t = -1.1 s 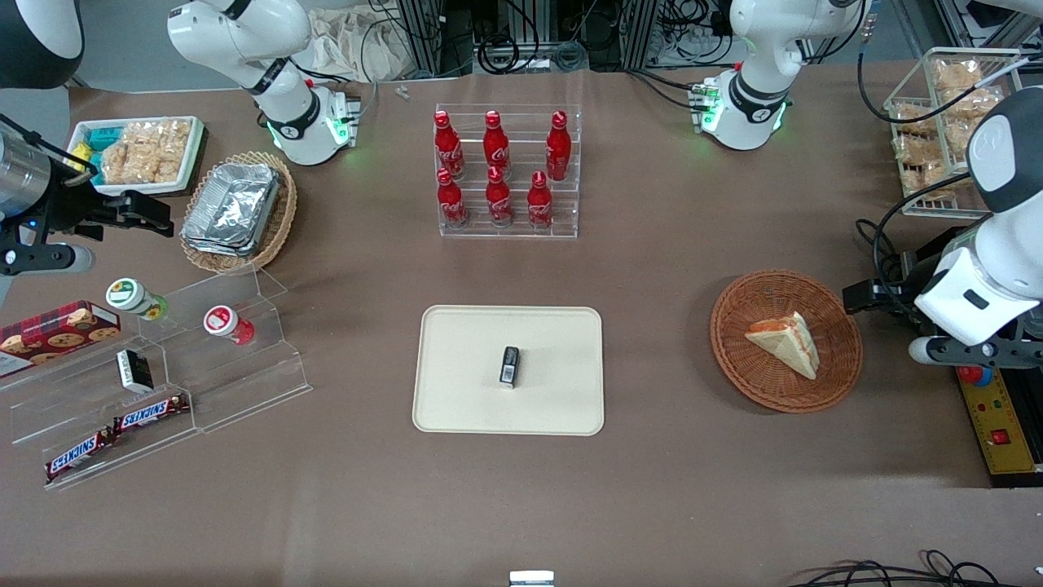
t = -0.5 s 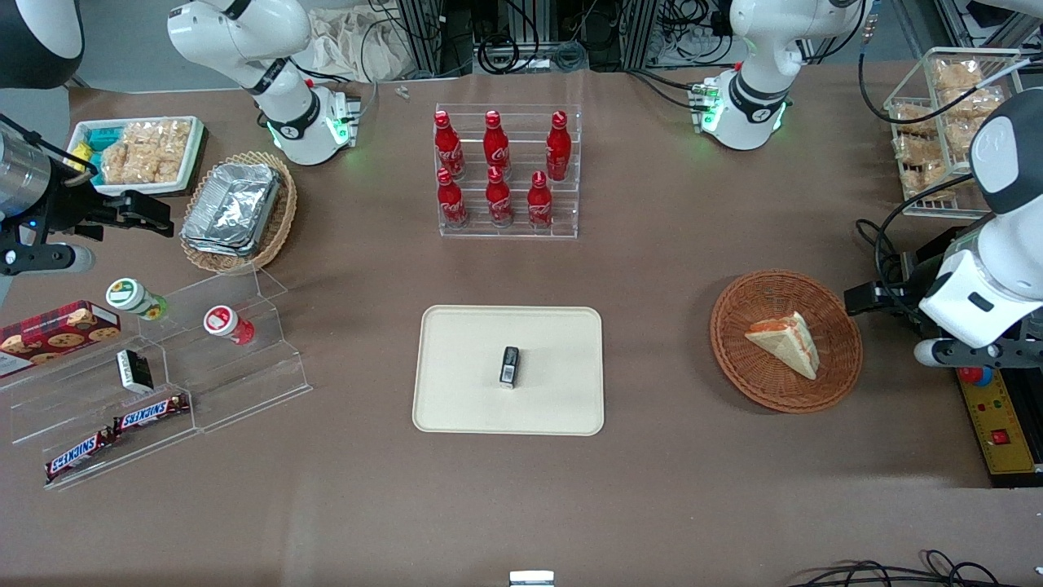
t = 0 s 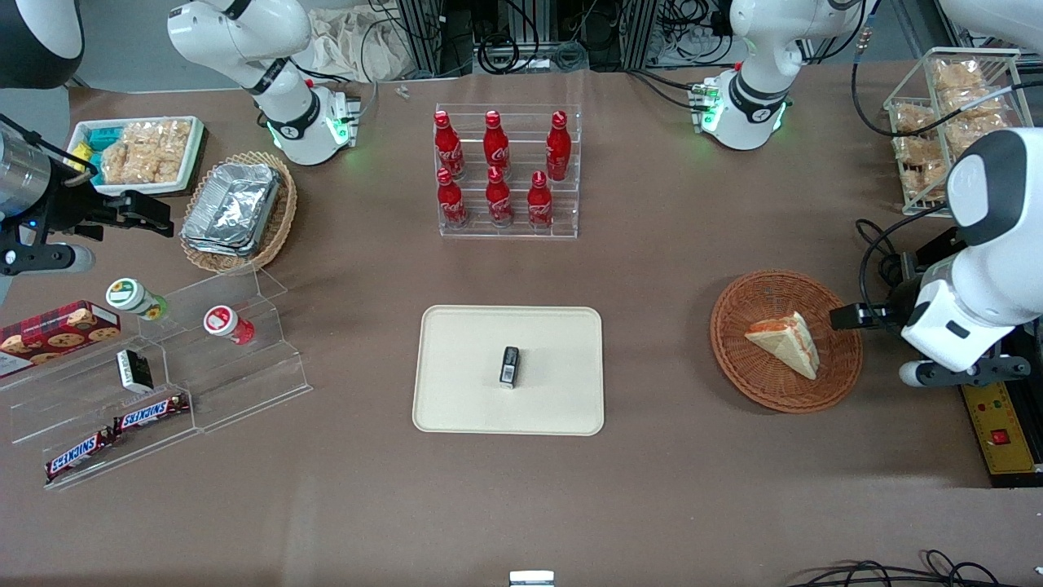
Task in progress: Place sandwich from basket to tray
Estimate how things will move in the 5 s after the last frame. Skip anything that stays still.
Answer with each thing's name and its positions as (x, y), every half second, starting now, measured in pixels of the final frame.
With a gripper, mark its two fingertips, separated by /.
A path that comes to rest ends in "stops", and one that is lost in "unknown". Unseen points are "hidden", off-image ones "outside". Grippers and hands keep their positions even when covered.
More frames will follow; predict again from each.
triangular sandwich: (787, 342) (787, 342) (787, 342) (787, 342) (787, 342) (787, 342) (787, 342) (795, 344) (815, 348) (747, 360) (656, 374)
gripper: (836, 334)/(894, 329) (815, 358)/(861, 337) (795, 366)/(825, 331) (790, 359)/(817, 323) (783, 352)/(809, 317) (782, 346)/(808, 313) (778, 350)/(803, 317) (783, 346)/(793, 333) (819, 351)/(825, 341) (767, 350)/(776, 343) (627, 352)/(638, 350)

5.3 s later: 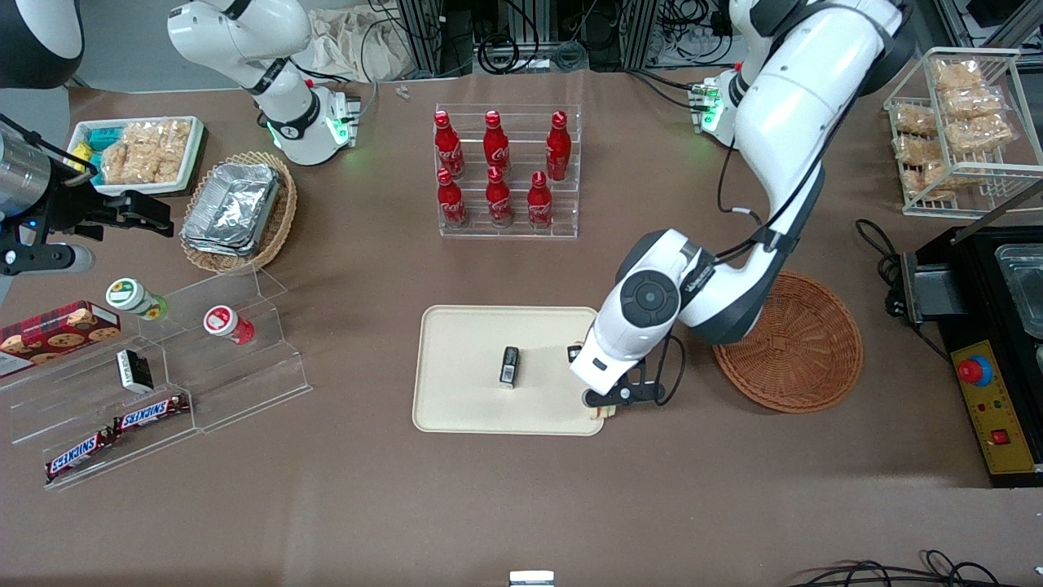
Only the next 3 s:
triangular sandwich: (596, 383) (581, 387) stops
gripper: (593, 369)/(603, 367) (573, 374)/(583, 373) (562, 381)/(593, 379) (603, 389)/(653, 381) (682, 367)/(735, 353) (754, 338)/(810, 329) (814, 309)/(872, 305)

